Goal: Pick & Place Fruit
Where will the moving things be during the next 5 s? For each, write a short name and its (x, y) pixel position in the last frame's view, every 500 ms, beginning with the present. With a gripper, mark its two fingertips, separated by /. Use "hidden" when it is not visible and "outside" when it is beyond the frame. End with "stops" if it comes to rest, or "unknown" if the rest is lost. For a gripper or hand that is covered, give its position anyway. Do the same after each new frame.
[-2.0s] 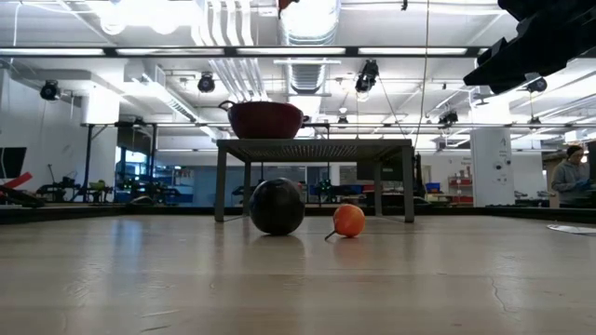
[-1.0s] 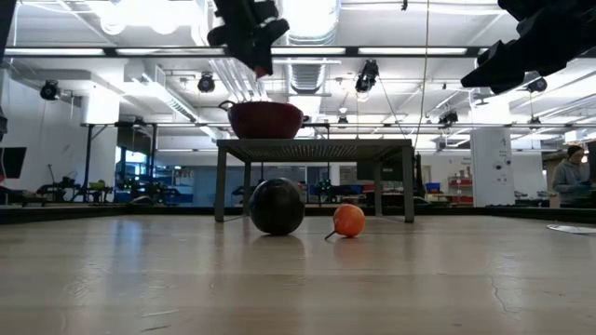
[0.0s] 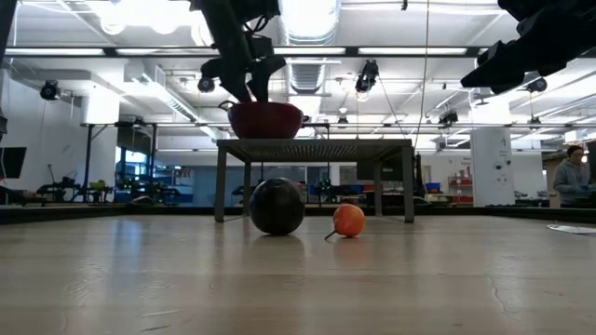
robot's left gripper: (251, 107)/(265, 107) (250, 105)/(265, 106) (255, 89)/(270, 88) (262, 56)/(278, 54) (234, 69)/(251, 71) (221, 92)/(237, 96) (229, 72)/(239, 74) (223, 75)/(231, 76) stops
robot's right gripper: (478, 76)/(463, 84) (476, 77)/(465, 83) (474, 78)/(467, 82) (472, 79)/(468, 81) (463, 49)/(456, 53) outside (368, 53)/(364, 68) (352, 135)/(353, 147) (349, 183)/(354, 186) (340, 215)/(348, 212) (337, 219)/(346, 216)

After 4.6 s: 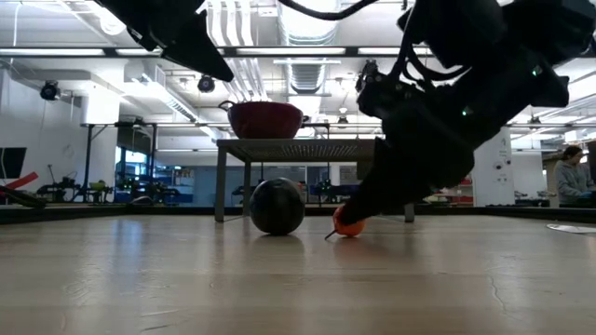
robot's right gripper: (339, 219)/(348, 215) (337, 219)/(345, 216) (339, 221)/(345, 219) (336, 219)/(344, 219) (326, 242)/(337, 236) (336, 239)/(343, 234) (337, 238)/(342, 234) (337, 238)/(342, 234) (336, 235)/(340, 232) (339, 230)/(343, 227) (340, 230)/(342, 229)

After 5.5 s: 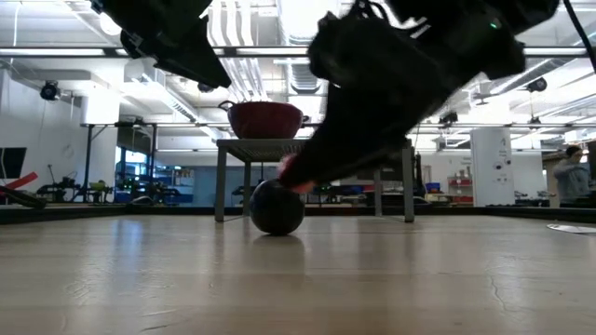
orange-red pear: (297, 174) (194, 214) (184, 222) (174, 230) stops
robot's left gripper: (219, 84)/(230, 83) (219, 82)/(229, 81) (218, 83)/(228, 82) (218, 84)/(228, 83) (217, 84)/(227, 84) (216, 85)/(226, 85) (213, 98)/(223, 93) (183, 143)/(184, 138) (212, 126)/(207, 110) (174, 123)/(132, 94) (171, 147)/(121, 132)
robot's right gripper: (284, 180)/(289, 185) (183, 223)/(194, 221) (163, 239)/(183, 234) (219, 208)/(231, 205) (331, 119)/(329, 122) (409, 85)/(409, 86) (448, 33)/(447, 35) (451, 27)/(448, 31) (453, 26)/(446, 33) stops

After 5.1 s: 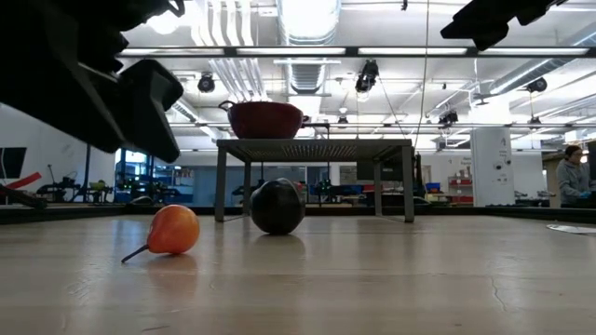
orange-red pear: (172, 230) (171, 230) (166, 231) (162, 231) (155, 230) (174, 205) (222, 146) (256, 78) (291, 9) (277, 35) (264, 61)
robot's left gripper: (172, 157)/(120, 146) (186, 203)/(135, 205) (195, 239)/(148, 259) (190, 239)/(159, 253) (184, 241)/(160, 252) (187, 230)/(162, 238) (245, 155)/(233, 163) (276, 17)/(285, 29) (290, 2)/(300, 13) (267, 8)/(278, 13) (266, 70)/(276, 66)

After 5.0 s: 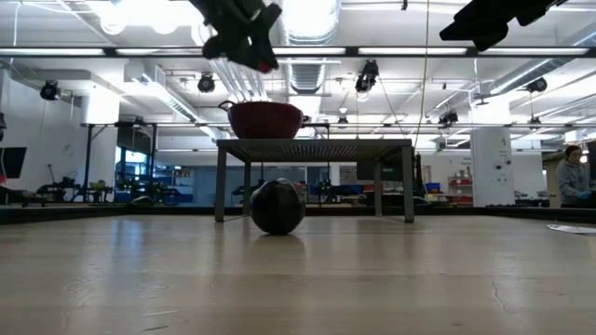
orange-red pear: (264, 61) (262, 89) (263, 107) hidden hidden hidden hidden hidden hidden hidden hidden
robot's left gripper: (266, 70)/(276, 66) (263, 98)/(273, 95) (264, 110)/(275, 107) (264, 110)/(274, 108) (262, 111)/(275, 108) (261, 111)/(275, 108) (264, 98)/(279, 95) (272, 72)/(286, 66) (283, 57)/(298, 44) (282, 53)/(297, 31) (263, 99)/(275, 83)

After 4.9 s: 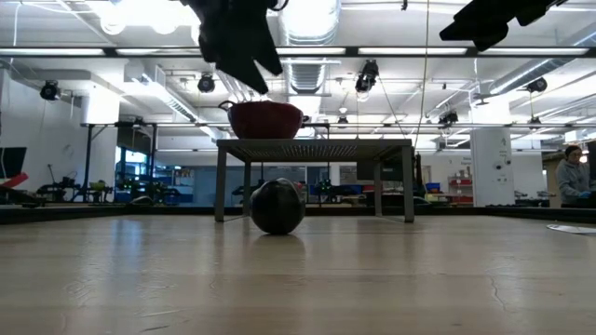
dark round fruit: (277, 207) (277, 207) (277, 207) (277, 207) (277, 207) (277, 207) (277, 207) (277, 207) (278, 200) (281, 188) (283, 176)
robot's left gripper: (265, 91)/(279, 73) (259, 130)/(259, 125) (258, 160)/(256, 156) (254, 167)/(251, 165) (276, 176)/(278, 181) (287, 214)/(291, 233) (291, 216)/(299, 235) (285, 222)/(292, 237) (284, 224)/(290, 237) (283, 225)/(290, 238) (290, 208)/(298, 218)

